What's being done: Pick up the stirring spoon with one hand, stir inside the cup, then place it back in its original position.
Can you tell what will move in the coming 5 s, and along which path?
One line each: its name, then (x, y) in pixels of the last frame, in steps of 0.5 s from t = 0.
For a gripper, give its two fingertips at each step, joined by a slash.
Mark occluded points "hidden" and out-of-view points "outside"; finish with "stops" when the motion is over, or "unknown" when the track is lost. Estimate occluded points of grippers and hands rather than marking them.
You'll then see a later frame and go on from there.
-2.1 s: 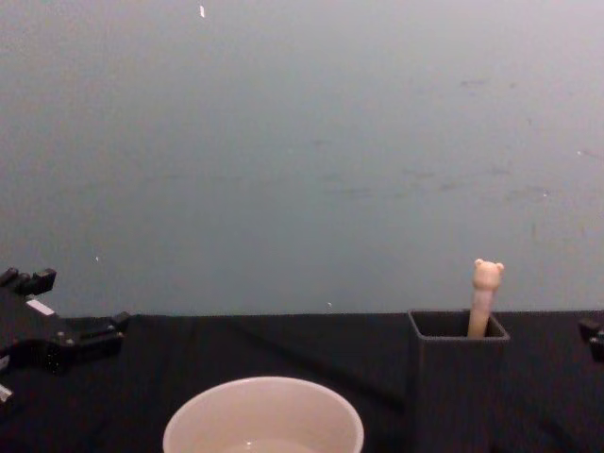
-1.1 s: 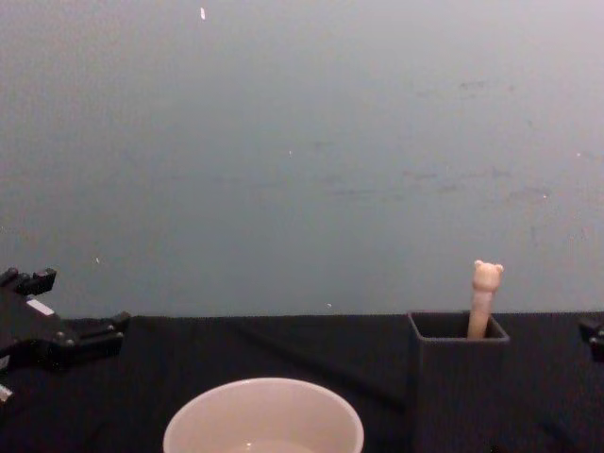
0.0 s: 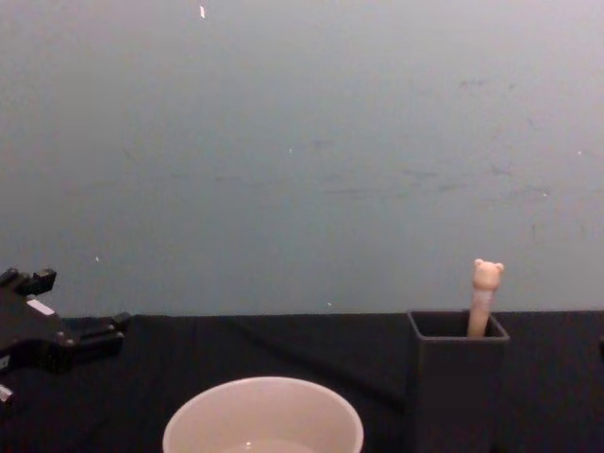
robot's right gripper: outside (599, 351)/outside (526, 338)/(576, 295) (478, 308)/(528, 276) (461, 305)/(510, 276) (457, 301)/(506, 274) (457, 301)/(506, 274) (461, 297)/(500, 276) (475, 291)/(491, 282) (479, 289)/(490, 283) (477, 283)/(488, 278)

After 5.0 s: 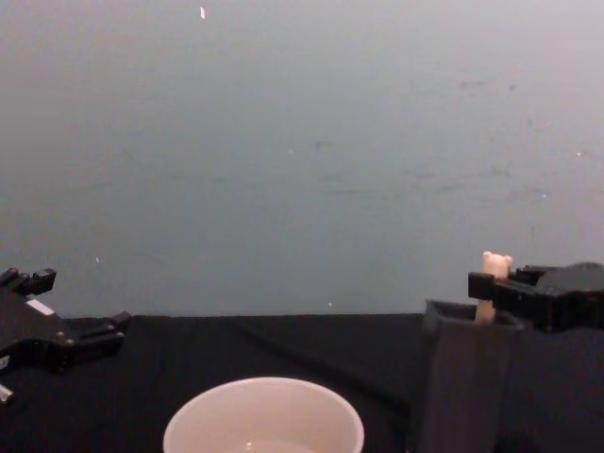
metal spoon with beige bear handle: (476, 348) (479, 324) (477, 251) (474, 177) (414, 183) (353, 264) (314, 345) (283, 389) (241, 380) (264, 363) (277, 365)
robot's right gripper: (477, 283)/(488, 278) (483, 252)/(494, 247) (493, 188)/(504, 186) (489, 101)/(500, 101) (423, 97)/(435, 98) (353, 176)/(365, 172) (309, 273)/(320, 265) (269, 327)/(281, 315) (227, 320)/(241, 309) (243, 293)/(257, 285) (282, 287)/(295, 279)

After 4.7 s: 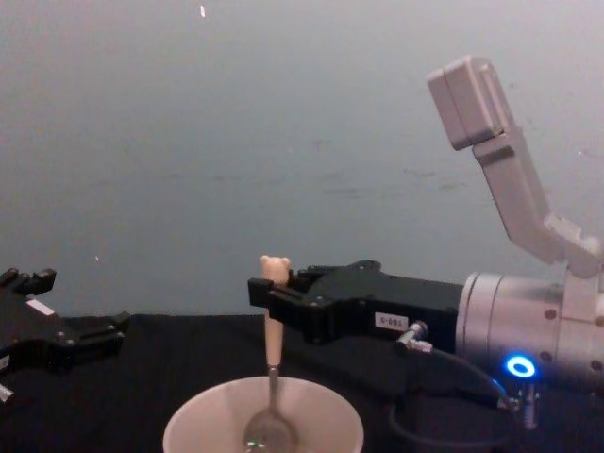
metal spoon with beige bear handle: (274, 356) (279, 371) (284, 387) (239, 376) (244, 353) (276, 355) (266, 368) (246, 353) (275, 345) (289, 363) (257, 362)
robot's right gripper: (259, 289)/(272, 281) (292, 291)/(304, 282) (270, 324)/(282, 313) (207, 311)/(222, 300) (223, 281)/(237, 273) (265, 282)/(279, 273) (247, 304)/(261, 293) (213, 283)/(228, 275) (259, 268)/(273, 260) (282, 298)/(295, 289) (233, 292)/(248, 284)

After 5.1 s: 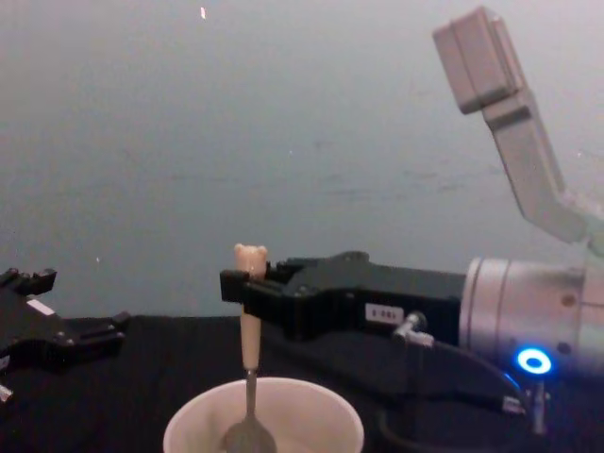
metal spoon with beige bear handle: (251, 355) (276, 344) (283, 345) (298, 311) (335, 243) (411, 180) (459, 193) (467, 246) (462, 299) (462, 327) (466, 336)
robot's right gripper: (232, 284)/(247, 275) (258, 270)/(273, 263) (266, 270)/(281, 263) (283, 240)/(298, 235) (327, 162)/(341, 162) (422, 90)/(435, 92) (478, 106)/(491, 106) (465, 173)/(477, 172) (452, 235)/(464, 232) (458, 258)/(470, 256) (464, 265)/(477, 264)

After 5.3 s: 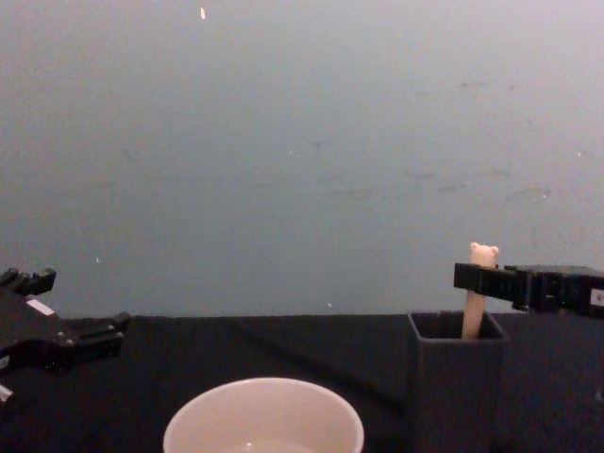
metal spoon with beige bear handle: (469, 342) (469, 343) (470, 344) (471, 349) (472, 355) stops
robot's right gripper: (464, 275)/(476, 274) (464, 279)/(477, 277) (464, 278)/(477, 277) (449, 278)/(484, 275) (441, 280)/(495, 274) (441, 280)/(496, 274) (441, 280)/(495, 274) (441, 280)/(496, 274) (441, 280)/(495, 274) (443, 243)/(499, 241) (501, 193)/(573, 194)

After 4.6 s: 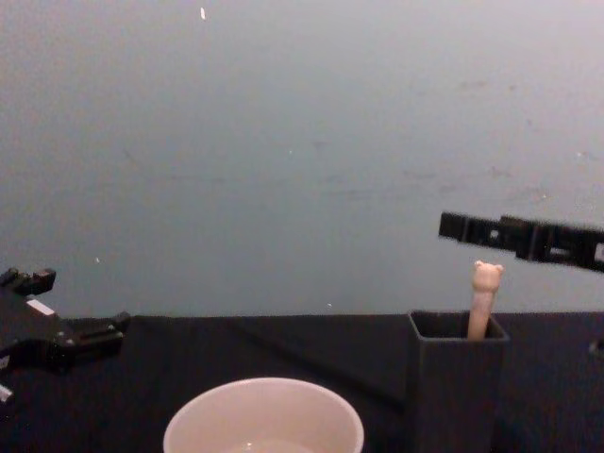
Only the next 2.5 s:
robot's right gripper: (448, 226)/(506, 226) (508, 211)/(582, 207) (519, 318)/(597, 303) stops

